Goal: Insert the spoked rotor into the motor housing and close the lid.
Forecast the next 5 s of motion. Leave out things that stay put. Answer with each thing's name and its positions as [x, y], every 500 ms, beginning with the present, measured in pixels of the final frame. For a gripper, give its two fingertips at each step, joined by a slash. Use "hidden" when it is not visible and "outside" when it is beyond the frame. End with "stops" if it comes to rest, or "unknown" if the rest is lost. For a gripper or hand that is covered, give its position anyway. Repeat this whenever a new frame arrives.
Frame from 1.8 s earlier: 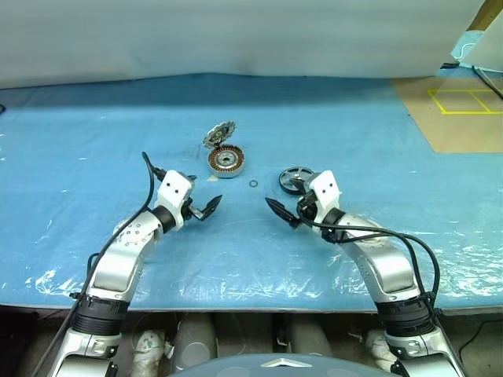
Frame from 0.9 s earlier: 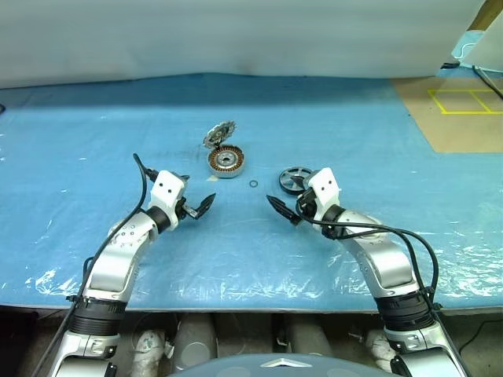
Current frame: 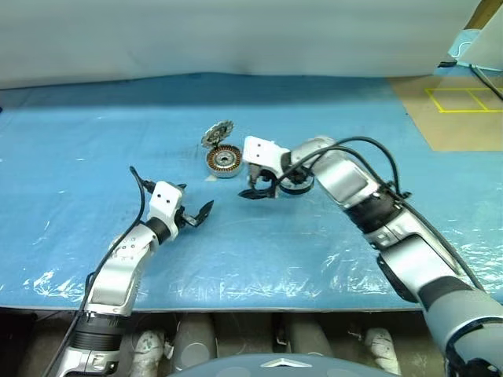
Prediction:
left gripper: [186, 185]/[214, 200] [184, 189]/[212, 203] [182, 192]/[211, 206] [179, 192]/[207, 206] [176, 186]/[206, 200] [180, 170]/[206, 189] [202, 152]/[212, 180] [218, 151]/[216, 185] [228, 154]/[223, 185] [232, 157]/[227, 185] [231, 161]/[225, 187]
right gripper: [238, 195]/[247, 165] [228, 191]/[236, 163] [218, 186]/[226, 160] [213, 180]/[220, 156] [210, 169]/[216, 148] [230, 168]/[242, 148] [273, 193]/[297, 179] [287, 209]/[313, 199] [286, 212]/[313, 202] [288, 215]/[316, 206] [290, 215]/[319, 206]

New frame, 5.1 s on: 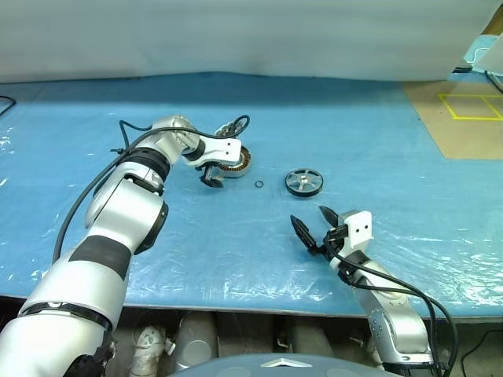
motor housing with copper coils: [233, 161] [231, 160] [226, 177] [230, 206] [235, 216] [240, 214] [237, 214] stops
round metal motor lid: [228, 133] [225, 134] [221, 149] [229, 175] [235, 185] [238, 186] [234, 184] [235, 184] [234, 183] stops
left gripper: [230, 162]/[224, 187] [227, 163]/[221, 176] [223, 179]/[216, 191] [223, 207]/[215, 219] [228, 215]/[215, 234] [237, 214]/[215, 249] [220, 217]/[224, 255] [202, 216]/[219, 242] [197, 202]/[220, 226] [202, 198]/[224, 223] [203, 204]/[223, 229]
right gripper: [291, 215]/[319, 206] [289, 215]/[318, 206] [287, 214]/[316, 203] [286, 218]/[313, 208] [285, 220]/[313, 209] [289, 215]/[316, 203] [298, 199]/[324, 179] [273, 190]/[291, 168] [250, 188]/[263, 169] [246, 192]/[258, 175] [246, 192]/[257, 178]

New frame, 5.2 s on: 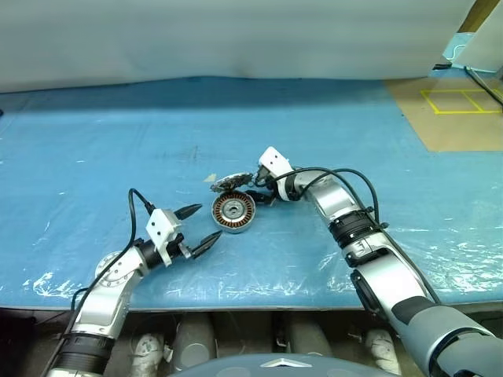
small black ring washer: [251, 184] [256, 176] [262, 167] [264, 167] [247, 193] [233, 207] stops
left gripper: [203, 205]/[222, 231] [203, 205]/[224, 231] [205, 203]/[227, 229] [205, 204]/[227, 230] [206, 207]/[228, 232] [193, 214]/[215, 238] [191, 206]/[214, 230] [194, 210]/[217, 234] [195, 208]/[219, 233] [196, 208]/[220, 232] [195, 213]/[217, 236]
right gripper: [244, 192]/[255, 178] [251, 180]/[259, 172] [260, 168]/[264, 164] [263, 168]/[265, 164] [246, 194]/[247, 189] [232, 208]/[234, 203] [230, 210]/[232, 205] [229, 210]/[232, 203] [230, 209]/[237, 195] [231, 208]/[241, 191] [233, 205]/[238, 198]

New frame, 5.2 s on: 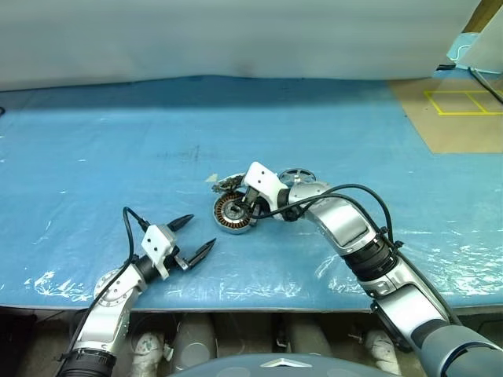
right gripper: [233, 203]/[237, 200] [231, 209]/[234, 206] [242, 207]/[245, 202] [274, 192]/[286, 181] [291, 180]/[308, 168] [289, 180]/[305, 169] [287, 179]/[303, 170] [287, 183]/[302, 174] [289, 185]/[304, 175] [292, 191]/[306, 177] [294, 188]/[303, 181]

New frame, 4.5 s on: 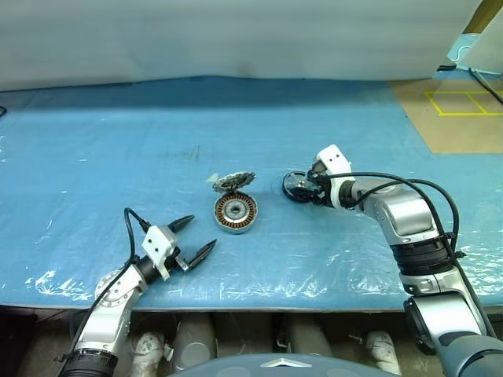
round metal motor lid: [233, 182] [233, 182] [233, 182] [233, 182] [233, 182] [233, 182] [233, 182] [233, 182] [229, 183] [233, 192] [235, 203]
spoked rotor: [300, 187] [298, 187] [286, 204] [266, 204] [245, 203] [235, 204] [238, 206] [235, 209] [230, 209] [233, 209] hidden
left gripper: [195, 216]/[217, 240] [196, 216]/[219, 239] [197, 209]/[220, 233] [201, 207]/[224, 232] [205, 206]/[228, 231] [207, 210]/[230, 235] [203, 214]/[227, 239] [201, 214]/[226, 240] [201, 213]/[226, 238] [199, 215]/[223, 241] [199, 215]/[222, 240]
right gripper: [292, 191]/[306, 177] [294, 188]/[303, 181] [284, 208]/[288, 196] [264, 208]/[267, 195] [243, 209]/[246, 194] [235, 210]/[237, 195] [239, 211]/[240, 196] [239, 203]/[242, 181] [253, 152]/[257, 145] [242, 173]/[245, 170] [228, 209]/[232, 205]

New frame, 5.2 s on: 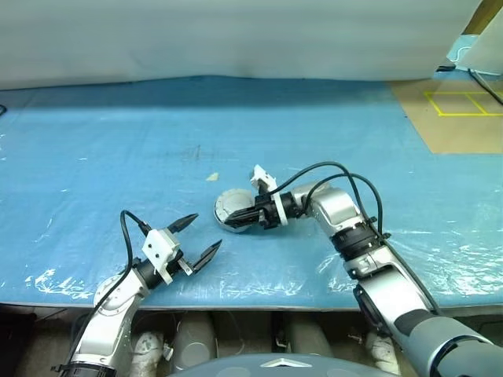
motor housing with copper coils: [235, 212] [235, 212] [232, 213] [232, 213] [230, 212] [229, 211] [227, 210] stops
round metal motor lid: [236, 207] [238, 206] [234, 207] [232, 207] [231, 207] [229, 207] [227, 207] stops
left gripper: [199, 214]/[222, 240] [196, 215]/[220, 240] [199, 213]/[221, 238] [198, 215]/[221, 241] [198, 215]/[221, 241] [198, 216]/[221, 242] [198, 216]/[221, 242] [198, 217]/[221, 243] [192, 208]/[215, 230] [171, 174]/[194, 180] [197, 193]/[204, 194]
right gripper: [224, 222]/[228, 218] [229, 167]/[239, 159] [224, 209]/[241, 184] [224, 214]/[236, 192] [222, 215]/[234, 192] [219, 216]/[232, 192] [217, 216]/[230, 191] [216, 215]/[227, 191] stops

